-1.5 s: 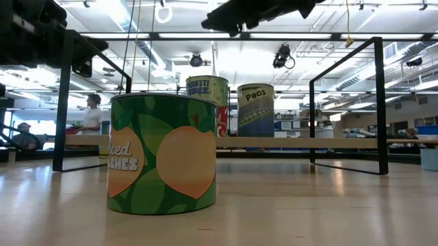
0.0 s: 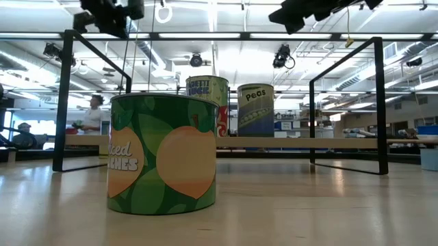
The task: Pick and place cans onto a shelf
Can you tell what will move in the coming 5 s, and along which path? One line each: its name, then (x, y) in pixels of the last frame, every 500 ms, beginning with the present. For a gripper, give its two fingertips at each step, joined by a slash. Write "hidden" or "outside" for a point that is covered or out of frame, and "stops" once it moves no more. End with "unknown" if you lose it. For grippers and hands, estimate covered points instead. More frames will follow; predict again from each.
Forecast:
carrots can: (112, 140) (112, 140) (112, 140) (112, 140) (110, 141) (109, 142) (109, 143) (116, 125) (152, 49) (217, 10) (265, 13)
robot's left gripper: (129, 39)/(130, 39) (113, 92)/(134, 91) (106, 113)/(133, 116) (103, 120)/(130, 123) (102, 121)/(129, 124) (104, 119)/(130, 121) (102, 139)/(129, 140) (109, 130)/(129, 130) (146, 46)/(163, 38) (218, 15)/outside (263, 28)/(280, 3)
robot's right gripper: (282, 6)/(270, 18) (290, 8)/(277, 20) (284, 14)/(273, 24) (283, 13)/(272, 23) (283, 13)/(272, 23) (279, 13)/(270, 23) (279, 12)/(270, 23) (277, 11)/(269, 21) (277, 36)/(271, 42) (312, 39)/(306, 43) (326, 21)/(320, 27)

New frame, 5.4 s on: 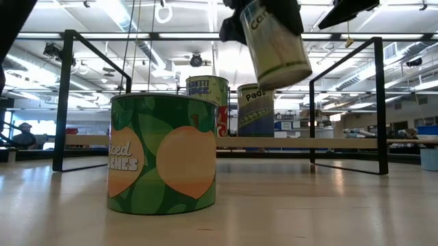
carrots can: (275, 43) (274, 59) (274, 72) (270, 82) (268, 86) (266, 90) (267, 99) stops
robot's left gripper: (274, 59)/(296, 36) (274, 70)/(293, 56) (275, 81)/(292, 71) (271, 89)/(289, 81) (267, 96)/(287, 88) (266, 99)/(285, 92) (265, 99)/(288, 90) (267, 82)/(289, 72) (258, 59)/(279, 47) (268, 53)/(273, 49) (267, 72)/(267, 72)

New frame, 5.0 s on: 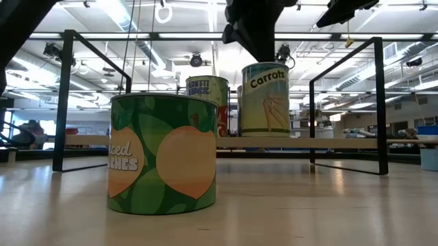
pineapple rings can: hidden hidden hidden hidden hidden hidden hidden hidden hidden (434, 12) (327, 15)
robot's left gripper: (267, 72)/(267, 72) (264, 77)/(265, 76) (267, 76)/(268, 76) (266, 52)/(268, 51) outside outside (207, 27)/(207, 27) (202, 20)/(202, 20) (202, 17)/(202, 17) outside (175, 2)/(175, 1)
robot's right gripper: (326, 18)/(318, 26) (326, 17)/(318, 26) (326, 17)/(318, 25) (326, 17)/(317, 24) (367, 28)/(358, 36) outside outside outside outside outside (338, 13)/(311, 28)

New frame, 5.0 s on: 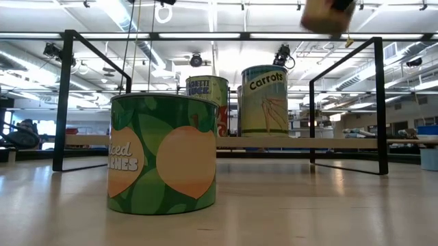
pineapple rings can: (327, 15) (298, 76) (297, 109) (297, 118) (298, 126) stops
robot's left gripper: (175, 2)/(175, 1) outside stops
robot's right gripper: (338, 13)/(311, 28) (302, 79)/(290, 84) (298, 111)/(289, 116) (303, 130)/(294, 131) (298, 129)/(286, 131) (290, 69)/(282, 74) (344, 30)/(336, 43) (401, 70)/(388, 83) (430, 105)/(412, 113) (426, 118)/(407, 123) (415, 103)/(402, 112)

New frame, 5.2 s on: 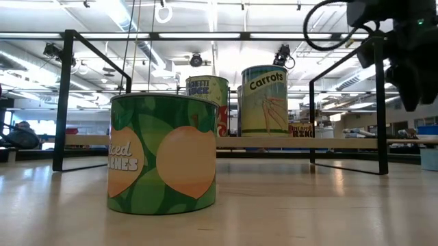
short light blue can: (434, 159) (434, 159) (434, 159) (434, 159) (434, 159) (434, 159) (434, 159) (434, 159) (427, 159) (419, 158) (396, 153)
robot's right gripper: (430, 104)/(412, 111) (417, 106)/(407, 111) (411, 103)/(396, 111) (406, 99)/(394, 108) (389, 108)/(395, 117) (364, 117)/(400, 123) (381, 134)/(433, 133) (406, 150)/outside (393, 158)/(416, 155) (400, 150)/(405, 149) (378, 141)/(378, 141)

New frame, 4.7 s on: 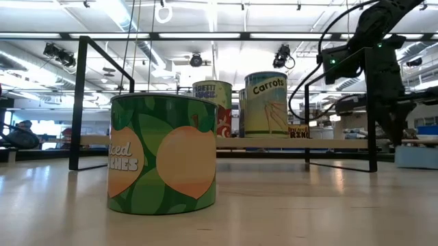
short light blue can: (416, 157) (383, 151) (359, 149) (339, 147) (336, 146) (332, 145) (330, 145) (328, 125) (315, 70) (307, 41) (315, 49)
robot's right gripper: (396, 147)/(396, 147) (368, 137)/(368, 137) (361, 136)/(361, 136) (324, 145)/(326, 145) (308, 124)/(320, 129) (310, 138)/(336, 143) (311, 157)/(337, 159) (317, 148)/(338, 149) (296, 75)/(318, 77) (302, 15)/(296, 31) (331, 54)/(306, 63)

